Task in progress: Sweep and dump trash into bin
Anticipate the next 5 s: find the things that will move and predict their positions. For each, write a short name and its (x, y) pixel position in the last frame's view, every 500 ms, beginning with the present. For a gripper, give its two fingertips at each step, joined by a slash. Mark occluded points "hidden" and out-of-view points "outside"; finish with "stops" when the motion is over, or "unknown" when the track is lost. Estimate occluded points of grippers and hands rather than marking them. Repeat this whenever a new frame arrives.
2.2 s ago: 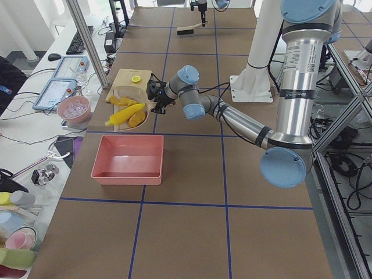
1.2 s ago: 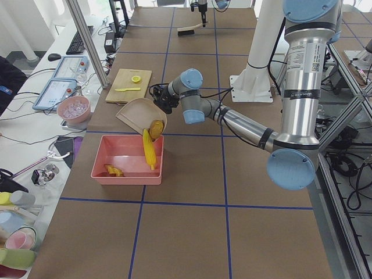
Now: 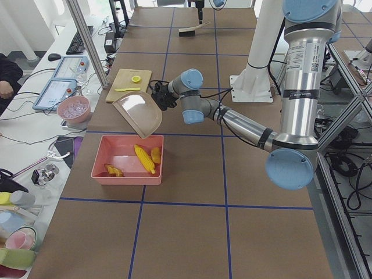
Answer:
beige dustpan: (140, 113) (140, 98) (140, 88) (142, 84) (159, 91) (174, 96) (184, 95) (188, 96) stops
robot's left gripper: (160, 102)/(156, 97) (159, 102)/(159, 96) (151, 101)/(156, 98) (147, 98)/(153, 99) (156, 102)/(162, 103) (176, 106)/(181, 107) (185, 101)/(190, 102) (189, 101)/(194, 102) (187, 102)/(192, 102) (184, 104)/(189, 104) (183, 104)/(188, 104)
robot's right gripper: (201, 24)/(200, 20) (189, 17)/(189, 12) (185, 11)/(185, 6) (185, 9)/(186, 4) (184, 8)/(186, 3) (185, 8)/(186, 3) stops

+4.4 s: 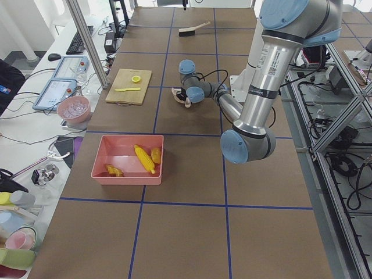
robot's left gripper: (184, 104)/(189, 104) (183, 104)/(188, 104) (181, 104)/(189, 104) (167, 99)/(182, 101) (145, 110)/(161, 110) (134, 119)/(151, 116) (141, 144)/(156, 134) (161, 180)/(172, 164) (177, 208)/(183, 187) (176, 207)/(179, 185) (174, 206)/(178, 184)

